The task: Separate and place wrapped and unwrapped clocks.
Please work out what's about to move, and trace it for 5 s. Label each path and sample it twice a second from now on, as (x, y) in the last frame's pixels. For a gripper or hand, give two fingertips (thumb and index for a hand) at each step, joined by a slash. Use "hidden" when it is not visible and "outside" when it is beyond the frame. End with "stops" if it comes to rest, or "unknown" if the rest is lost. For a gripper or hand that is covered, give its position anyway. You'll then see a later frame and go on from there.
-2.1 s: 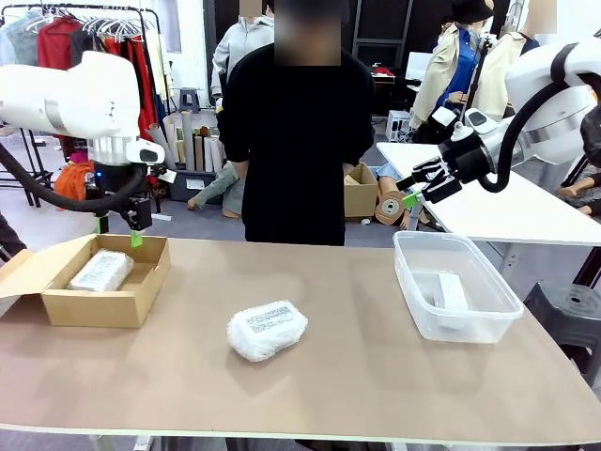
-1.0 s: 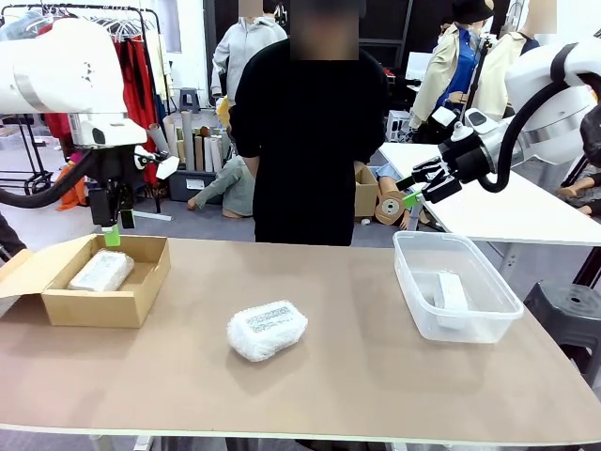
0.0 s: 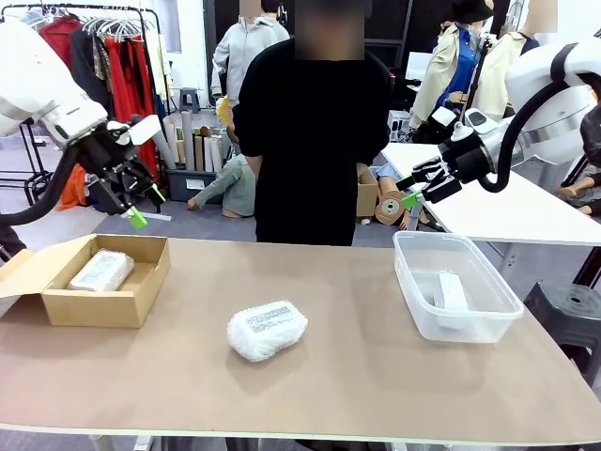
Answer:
hand on the left: outside outside outside (245, 238)/(238, 245) (234, 233)/(227, 239) (227, 225)/(222, 229) (244, 228)/(239, 239) (276, 238)/(271, 261) (278, 238)/(273, 264) (273, 236)/(268, 261) (270, 235)/(265, 261)
robot's left gripper: (142, 225)/(161, 204) (137, 210)/(155, 187) (130, 198)/(149, 176) (127, 197)/(144, 176) (126, 199)/(143, 178) (128, 199)/(144, 178) (128, 199)/(144, 178) (128, 199)/(144, 178) (128, 199)/(144, 178) (128, 199)/(144, 178) (128, 205)/(143, 183)

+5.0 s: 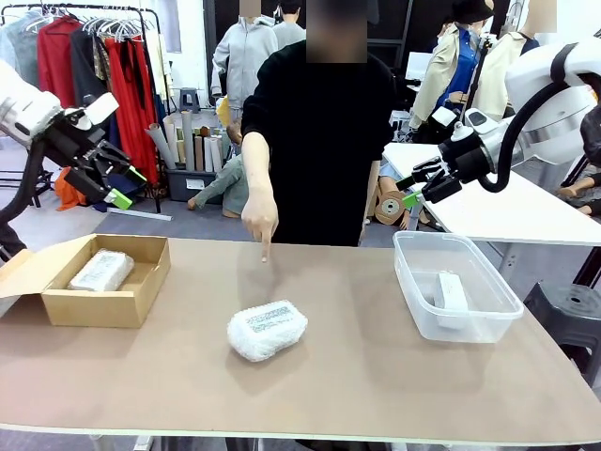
robot's left gripper: (128, 205)/(143, 183) (132, 219)/(144, 191) (131, 240)/(143, 205) (131, 240)/(144, 205) (138, 267)/(142, 231) (171, 305)/(165, 266) (218, 316)/(209, 282) (251, 324)/(239, 293) (250, 319)/(237, 289) (264, 320)/(247, 289) (270, 323)/(251, 294)

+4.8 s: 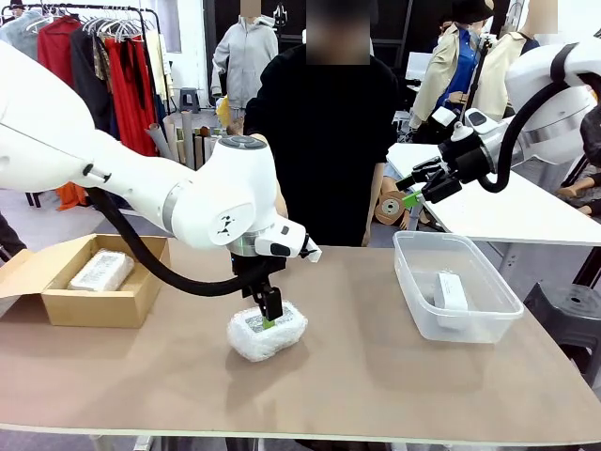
bubble-wrapped clock: (267, 331) (267, 331) (267, 331) (267, 332) (267, 332) (267, 332) (266, 333) (266, 333) (269, 329) (287, 287) (299, 230)
robot's left gripper: (268, 322)/(249, 293) (271, 324)/(251, 295) (271, 327)/(252, 299) (272, 327)/(253, 300) (275, 330)/(254, 304) (279, 333)/(258, 307) (274, 341)/(254, 313) (267, 348)/(249, 318) (266, 345)/(252, 318) (286, 308)/(270, 280) (301, 239)/(284, 214)

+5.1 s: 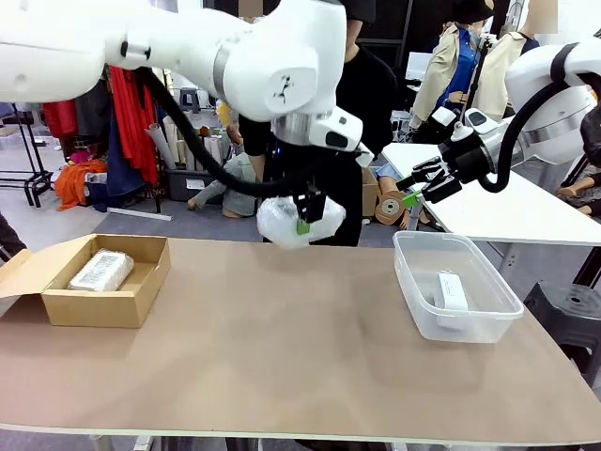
bubble-wrapped clock: (300, 220) (301, 180) (297, 172) (299, 176) (299, 176) (299, 176) (299, 177) (277, 172) (247, 155) (215, 131) (186, 112)
robot's left gripper: (302, 231)/(284, 207) (304, 189)/(285, 167) (299, 179)/(280, 157) (300, 184)/(281, 162) (300, 183)/(281, 162) (300, 183)/(281, 162) (300, 183)/(281, 162) (287, 183)/(268, 162) (249, 163)/(231, 142) (218, 136)/(198, 115) (196, 107)/(171, 86)

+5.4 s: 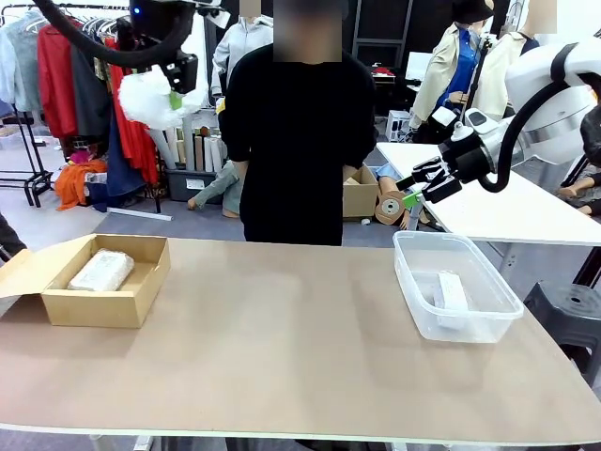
bubble-wrapped clock: (163, 96) (105, 116) (107, 155) (110, 160) (112, 179) (104, 205) (99, 226) (100, 234) (104, 239) (109, 247) (114, 256)
robot's left gripper: (173, 107)/(143, 86) (124, 124)/(87, 103) (127, 158)/(86, 145) (132, 165)/(90, 155) (133, 178)/(93, 168) (125, 199)/(85, 193) (117, 226)/(78, 222) (119, 235)/(81, 231) (120, 236)/(82, 231) (127, 236)/(90, 231) (131, 251)/(95, 246)

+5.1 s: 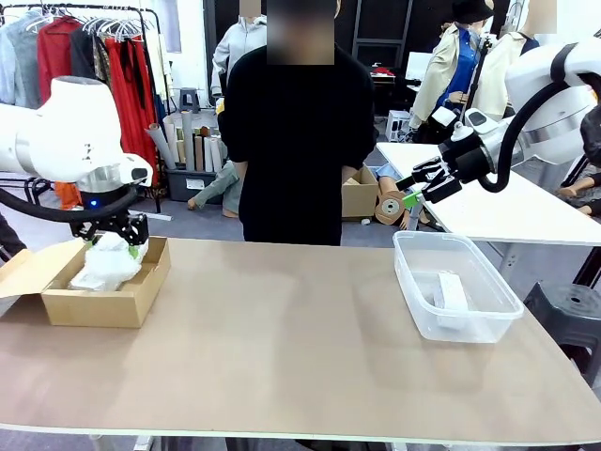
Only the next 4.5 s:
bubble-wrapped clock: (116, 257) (119, 268) (125, 272) stops
robot's left gripper: (131, 254)/(97, 250) (137, 267)/(102, 263) (144, 269)/(111, 266) (146, 271)/(114, 268) (144, 274)/(112, 271) (141, 276)/(109, 273) (140, 277)/(108, 273) (140, 274)/(103, 270) (141, 270)/(103, 266) (144, 257)/(106, 253)

